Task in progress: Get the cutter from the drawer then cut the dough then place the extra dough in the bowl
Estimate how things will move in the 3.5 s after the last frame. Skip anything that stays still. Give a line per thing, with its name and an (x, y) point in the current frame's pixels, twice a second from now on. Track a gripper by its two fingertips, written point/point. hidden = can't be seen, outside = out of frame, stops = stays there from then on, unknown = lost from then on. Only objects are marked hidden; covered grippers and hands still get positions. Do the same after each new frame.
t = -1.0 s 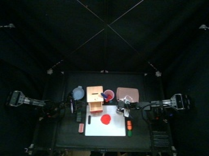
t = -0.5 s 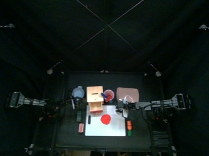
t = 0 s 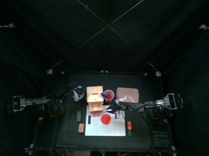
wooden drawer with red front: (96, 107) (96, 107) (96, 107) (96, 106) (96, 103) (95, 100) (95, 98) (95, 97)
left gripper: (83, 88)/(84, 91) (88, 84)/(89, 86) (93, 85)/(93, 87) stops
right gripper: (106, 112)/(106, 109) (98, 114)/(98, 112) (96, 115)/(96, 113) (95, 114)/(95, 112) (94, 112)/(94, 110) (94, 108)/(93, 107) (93, 106)/(92, 105) (92, 105)/(92, 103)

